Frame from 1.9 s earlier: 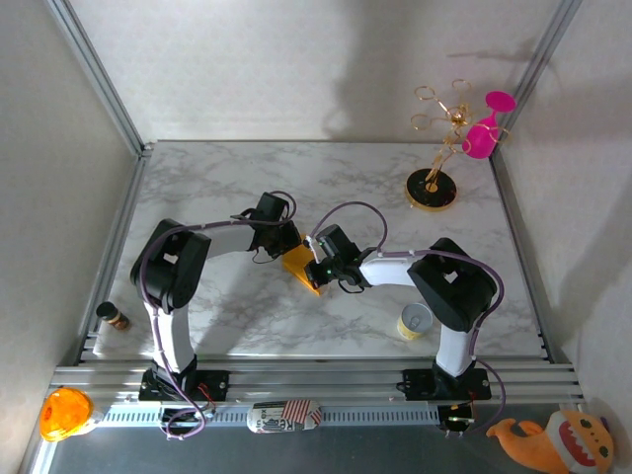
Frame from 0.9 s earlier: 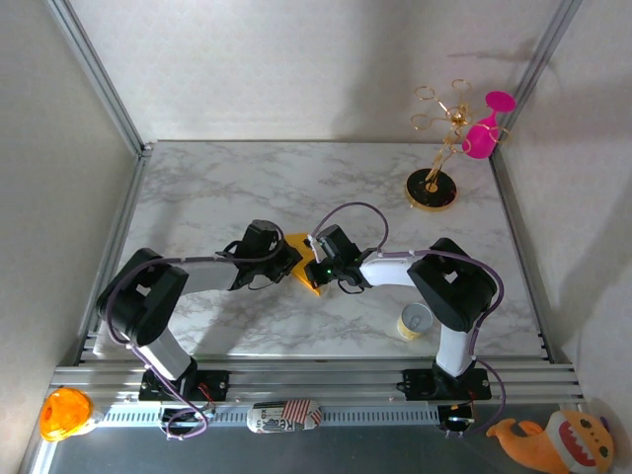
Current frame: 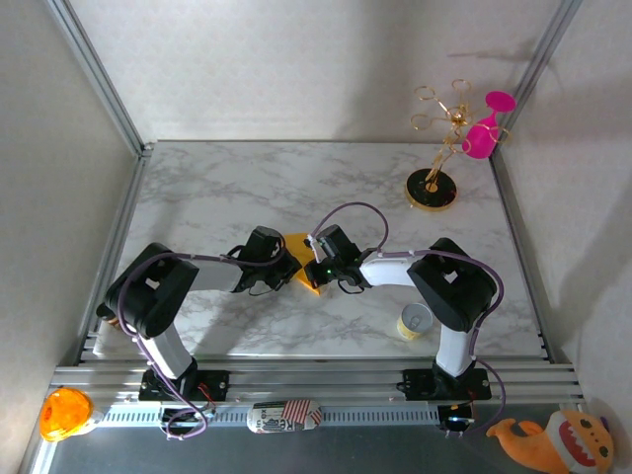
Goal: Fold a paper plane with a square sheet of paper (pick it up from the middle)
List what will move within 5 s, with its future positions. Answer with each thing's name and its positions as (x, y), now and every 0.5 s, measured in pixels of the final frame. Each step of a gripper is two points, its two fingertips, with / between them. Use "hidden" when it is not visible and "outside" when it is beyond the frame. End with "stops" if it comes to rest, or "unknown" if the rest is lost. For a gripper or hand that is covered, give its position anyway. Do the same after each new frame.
robot's right gripper: (308, 273)/(309, 273) (308, 273)/(308, 272) (308, 272)/(308, 272) (310, 268)/(318, 267) (308, 265)/(310, 264) (303, 280)/(304, 280) (305, 284)/(306, 284) (306, 284)/(307, 284) (310, 287)/(311, 287) (321, 290)/(323, 289) (309, 282)/(310, 282)

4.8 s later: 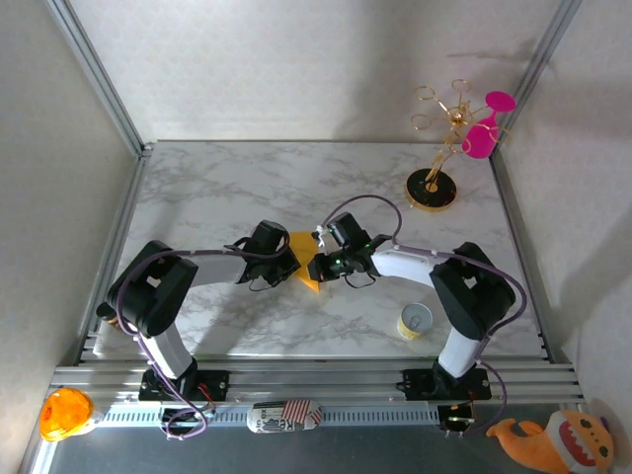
robot's left gripper: (296, 268)/(297, 267) (296, 268)/(298, 266) (304, 269)/(305, 268) (303, 275)/(304, 275) (291, 266)/(292, 265) (267, 250)/(270, 248) (272, 240)/(280, 233) (287, 262)/(294, 254) (288, 266)/(296, 257) (289, 269)/(297, 259) (293, 265)/(300, 257)
robot's right gripper: (309, 275)/(310, 275) (312, 284)/(312, 284) (312, 284)/(312, 284) (312, 284)/(313, 284) (314, 285)/(314, 285) (313, 284)/(315, 284) (311, 264)/(317, 264) (313, 270)/(319, 270) stops

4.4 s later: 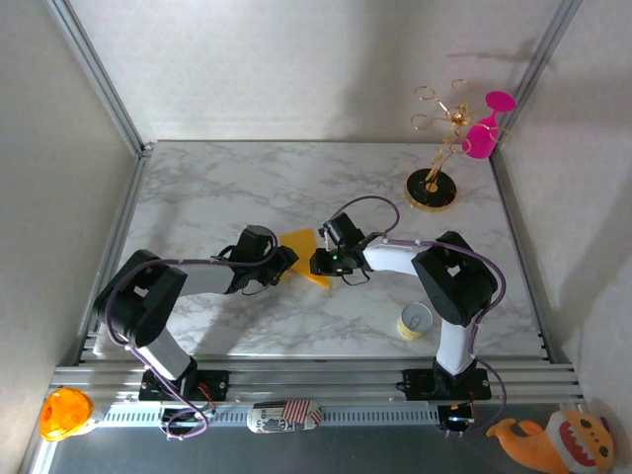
robot's left gripper: (288, 270)/(296, 260) (292, 266)/(299, 258) (295, 265)/(299, 260) (294, 261)/(294, 260) (297, 258)/(297, 258) (297, 260)/(297, 260) (298, 259)/(298, 259) (297, 258)/(299, 256) (270, 251)/(275, 243) (288, 267)/(290, 263) (290, 265)/(293, 262)
robot's right gripper: (313, 269)/(319, 270) (313, 270)/(319, 270) (315, 270)/(319, 270) (312, 268)/(319, 267) (313, 255)/(327, 250) (315, 277)/(326, 270) (311, 276)/(319, 269) (314, 274)/(317, 271) stops

